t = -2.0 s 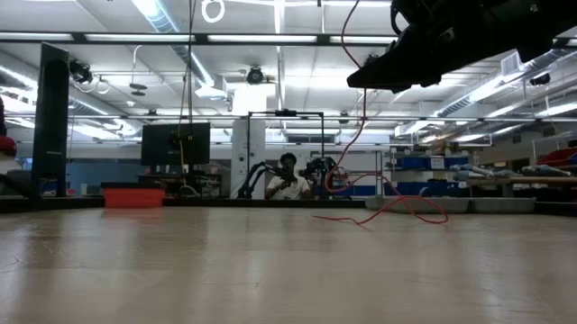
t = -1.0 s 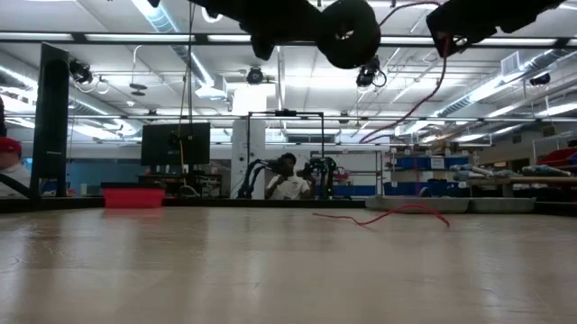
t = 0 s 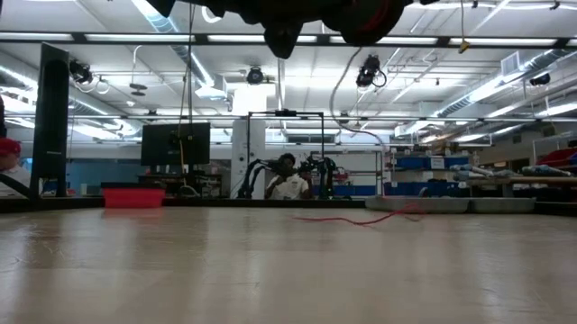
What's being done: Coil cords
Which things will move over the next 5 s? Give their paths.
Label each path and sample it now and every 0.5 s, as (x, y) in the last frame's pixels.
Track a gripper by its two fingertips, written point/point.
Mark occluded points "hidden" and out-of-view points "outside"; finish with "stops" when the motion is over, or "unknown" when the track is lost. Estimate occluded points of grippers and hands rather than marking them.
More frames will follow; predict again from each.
black spool: (364, 9) hidden hidden hidden hidden hidden hidden hidden hidden (344, 14) (339, 27)
red cord: (371, 142) (337, 153) (319, 159) (327, 156) (315, 150) (290, 141) (288, 140) (291, 139) (320, 149) (335, 140) (365, 134)
robot's left gripper: (344, 2)/(344, 1) outside outside outside outside outside outside outside outside outside (322, 26)/(322, 25)
robot's right gripper: outside (328, 2)/(328, 2) (350, 3)/(349, 4) outside/(356, 0) (363, 20)/(358, 26) (362, 40)/(357, 47) (350, 65)/(344, 74) (336, 72)/(335, 73) (351, 101)/(351, 101) (419, 80)/(419, 80) (425, 7)/(425, 7)

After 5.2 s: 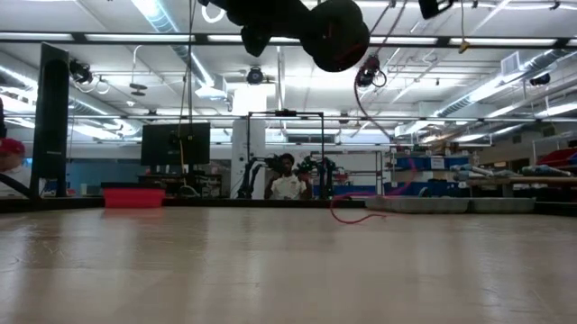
black spool: (335, 35) (344, 25) (354, 22) hidden hidden hidden hidden hidden hidden (352, 10) (346, 20)
red cord: (383, 137) (361, 142) (326, 148) (310, 138) (307, 135) (328, 135) (350, 135) (353, 133) (373, 135) (425, 133) (396, 124)
robot's left gripper: (322, 32)/(322, 31) (322, 17)/(322, 16) (340, 6)/(340, 4) outside outside outside outside outside outside (332, 10)/(333, 9) (330, 17)/(330, 16)
robot's right gripper: outside outside outside outside outside (352, 7)/(348, 15) (362, 37)/(359, 45) (365, 53)/(361, 60) (381, 71)/(381, 71) (430, 5)/(430, 5) outside

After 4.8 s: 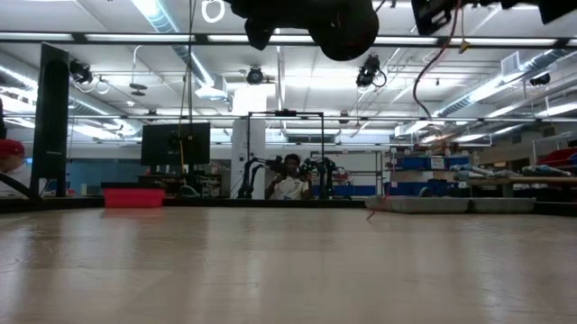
black spool: (343, 24) (349, 14) hidden hidden hidden hidden hidden (355, 0) (345, 19) (342, 5) (343, 0)
red cord: (424, 122) (354, 126) (332, 123) (324, 121) (387, 121) (417, 127) (430, 127) (442, 126) (442, 126) (400, 115) (403, 105)
robot's left gripper: (329, 22)/(329, 21) (332, 7)/(332, 5) outside outside outside outside outside outside (328, 15)/(328, 13) (329, 9)/(329, 8) outside
robot's right gripper: outside outside outside outside (348, 2)/(343, 9) (369, 35)/(367, 37) (378, 44)/(377, 46) (412, 16)/(412, 16) outside outside outside

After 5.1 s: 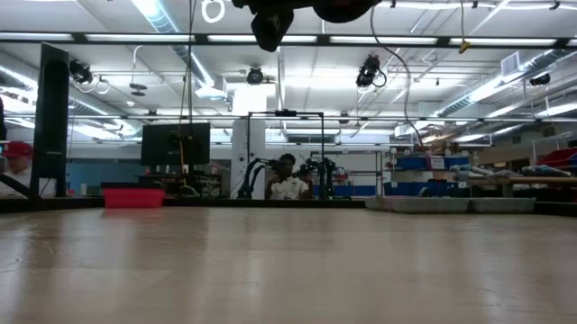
black spool: (343, 0) (367, 0) hidden hidden hidden hidden hidden hidden hidden hidden hidden
red cord: (406, 103) (329, 97) (332, 92) (342, 85) (363, 69) (315, 45) (378, 30) (376, 96) (368, 131) (372, 128) (396, 118)
robot's right gripper: outside outside outside outside/(337, 7) outside (333, 24)/(329, 37) (355, 33)/(351, 46) (391, 53)/(385, 60) (388, 53)/(383, 59) (375, 59)/(366, 70) (367, 77)/(356, 90)

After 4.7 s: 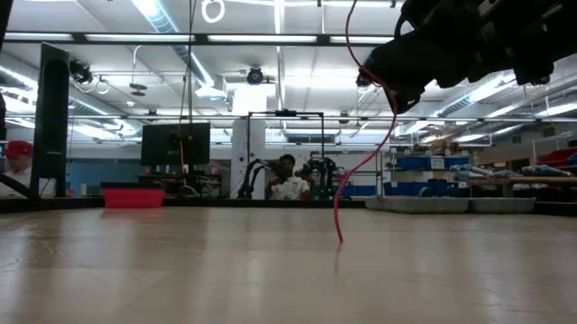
black spool: hidden hidden hidden hidden (356, 23) (334, 49) (316, 67) (349, 24) (370, 9) hidden hidden
red cord: (374, 126) (411, 113) (448, 100) (484, 89) (500, 82) (446, 63) (410, 40) (384, 27) (361, 81) (373, 91) (409, 96)
robot's left gripper: outside outside outside outside (343, 44)/(343, 43) (313, 66)/(313, 65) (294, 80)/(294, 79) (327, 24)/(327, 23) (344, 10)/(343, 8) outside outside
robot's right gripper: (372, 59)/(361, 73) (365, 73)/(355, 85) (371, 95)/(371, 95) (475, 42)/(475, 42) (482, 27)/(482, 27) outside outside outside outside (366, 2)/(366, 2) (399, 23)/(399, 23)

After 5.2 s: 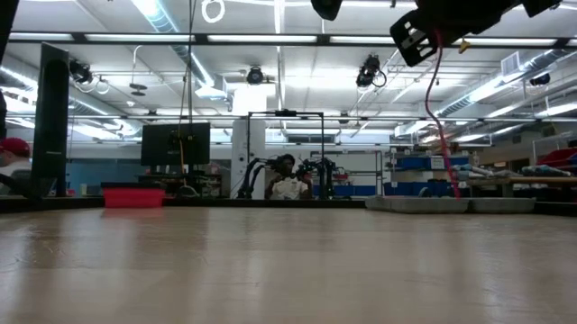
black spool: hidden hidden hidden (364, 36) (358, 44) (362, 37) (366, 32) (371, 27) (376, 22) (378, 19) (380, 21)
red cord: (431, 99) (432, 88) (436, 94) (430, 87) (353, 59) (339, 133) (342, 121) (345, 109) (349, 99) (354, 99) (354, 99)
robot's left gripper: outside outside outside (346, 54)/(346, 53) (338, 64)/(338, 63) (346, 55)/(346, 54) (356, 50)/(356, 49) (345, 46)/(348, 40) (321, 34)/(323, 25) (329, 24)/(331, 18) (336, 18)/(339, 16)
robot's right gripper: (412, 23)/(412, 23) (415, 13)/(415, 13) (416, 10)/(416, 10) (415, 41)/(410, 47) (401, 54)/(397, 59) (381, 28)/(378, 33) (374, 30)/(374, 30) (373, 27)/(373, 27) (385, 25)/(385, 25) (386, 12)/(386, 12) (388, 15)/(388, 15)

